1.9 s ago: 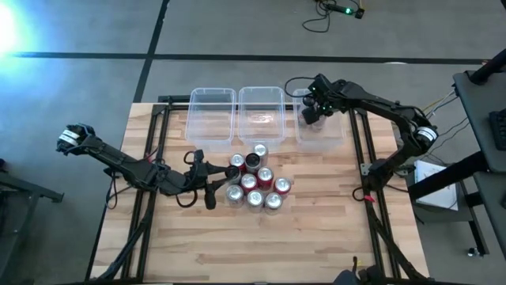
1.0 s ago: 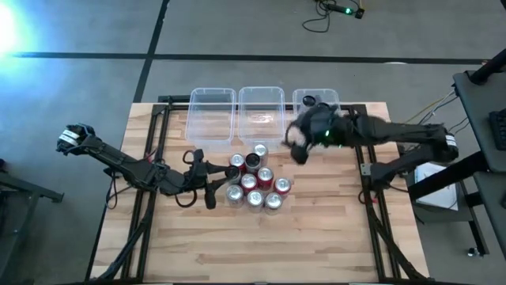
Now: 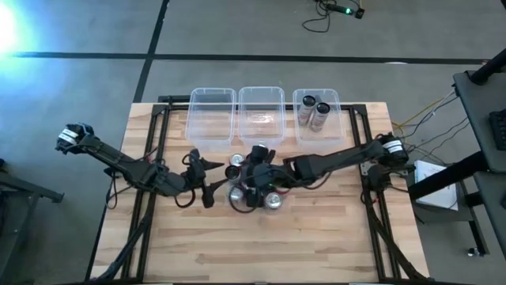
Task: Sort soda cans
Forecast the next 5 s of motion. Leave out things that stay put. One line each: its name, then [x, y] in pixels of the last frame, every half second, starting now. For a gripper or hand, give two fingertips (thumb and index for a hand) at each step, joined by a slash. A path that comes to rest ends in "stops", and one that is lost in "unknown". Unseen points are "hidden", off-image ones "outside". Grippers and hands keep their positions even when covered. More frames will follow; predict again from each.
slim silver can with black top: hidden hidden [253, 165] [253, 165] [253, 165] [252, 164] [261, 148] [296, 123] hidden [311, 122] [310, 124]
right gripper: [246, 177]/[253, 158] [247, 171]/[259, 154] [248, 168]/[262, 154] [248, 168]/[260, 154] [250, 168]/[258, 158] [250, 165]/[257, 155] [260, 149]/[266, 139] [296, 125]/[303, 115] [312, 122]/[318, 111] [309, 124]/[315, 113] [308, 125]/[315, 115]

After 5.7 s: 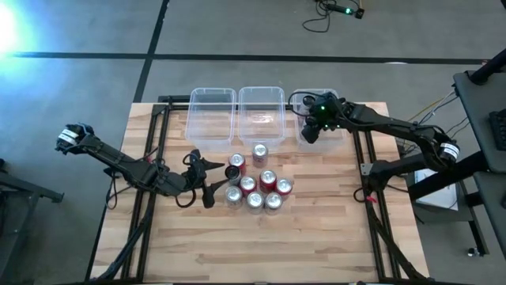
left gripper: [225, 165]/[229, 180] [225, 164]/[229, 180] [225, 164]/[229, 180] [222, 164]/[226, 180] [210, 167]/[216, 181] stops
right gripper: [308, 128]/[315, 118] [306, 129]/[317, 116] [299, 125]/[313, 110] [282, 126]/[293, 110] [258, 157]/[263, 136] [232, 177]/[233, 154] [225, 182]/[226, 160] [228, 182]/[232, 162] [229, 181]/[236, 164] [229, 180]/[235, 167] [229, 180]/[235, 168]

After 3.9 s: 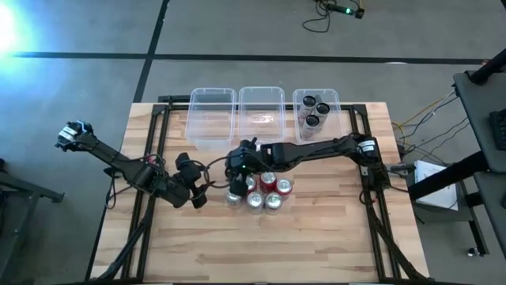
slim silver can with black top: [233, 175] [233, 175] [233, 175] [232, 174] [236, 164] [272, 140] [299, 134] [325, 128] [329, 127] [327, 127] [325, 129]
left gripper: [208, 169]/[214, 182] [209, 168]/[215, 182] [210, 168]/[216, 181] [210, 166]/[216, 180] [211, 165]/[217, 180] [215, 166]/[221, 180] [222, 168]/[227, 182] [229, 169]/[234, 184] stops
right gripper: [229, 181]/[236, 164] [229, 181]/[235, 166] [229, 180]/[235, 169] [229, 179]/[234, 168] [235, 167]/[240, 156] [274, 142]/[278, 131] [299, 136]/[305, 125] [325, 129]/[331, 118] [329, 129]/[335, 118] [327, 129]/[333, 119] [324, 130]/[330, 120]

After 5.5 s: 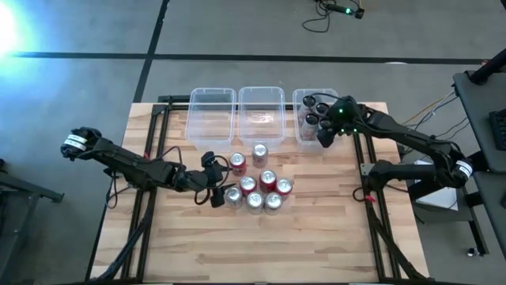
red soda can: [283, 188] [283, 188] [283, 188] [283, 188] [283, 188] [283, 188] [283, 188] [282, 179] [280, 168] [268, 135] [257, 111]
right gripper: [322, 131]/[328, 121] [319, 134]/[330, 119] [324, 132]/[334, 116] [315, 139]/[319, 117] [285, 186]/[286, 165] [283, 189]/[283, 171] [280, 192]/[280, 177] [280, 183]/[280, 169] [280, 172]/[280, 158] [271, 138]/[272, 123] [257, 114]/[261, 100]

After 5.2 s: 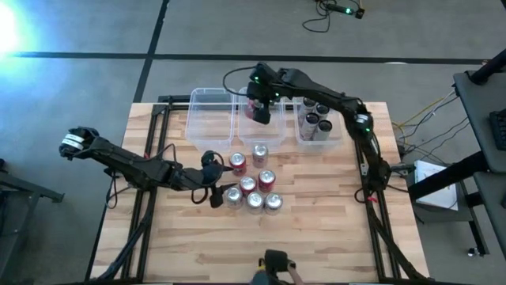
red soda can: [238, 164] [238, 164] [238, 164] [238, 164] [238, 164] [238, 164] [238, 164] [238, 164] [238, 164] [241, 149] [246, 124]
left gripper: [233, 169]/[237, 184] [235, 167]/[238, 182] [229, 164]/[232, 179] [229, 164]/[232, 179] [227, 165]/[229, 180] [221, 164]/[225, 178] stops
right gripper: [253, 112]/[258, 98] [254, 116]/[259, 103] [254, 116]/[259, 102] [252, 118]/[261, 99] [251, 112]/[259, 93] [233, 157]/[238, 137] [234, 166]/[238, 147] [235, 170]/[238, 153] [236, 170]/[239, 156] [240, 154]/[244, 140] [246, 127]/[251, 114]
human hand: [263, 270]/[289, 267] [266, 257]/[285, 253] [265, 257]/[283, 253] [263, 256]/[281, 251] [253, 271]/[280, 268] outside outside outside outside outside outside

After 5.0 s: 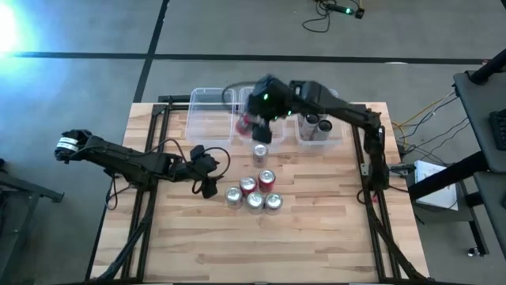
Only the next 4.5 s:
red soda can: [246, 124] [264, 112] [268, 117] [269, 118] hidden hidden [270, 118] stops
red soda can: [266, 180] [266, 180] [266, 180] [266, 180] [266, 180] [266, 180] [266, 180] [266, 181] [266, 182] [255, 162]
right gripper: [246, 127]/[251, 114] [262, 115]/[268, 102] [266, 120]/[271, 108] [265, 122]/[274, 105] [260, 130]/[267, 110] [261, 158]/[265, 138] [264, 185]/[265, 165] [265, 187]/[266, 170] [265, 188]/[266, 173] [255, 165]/[257, 151]

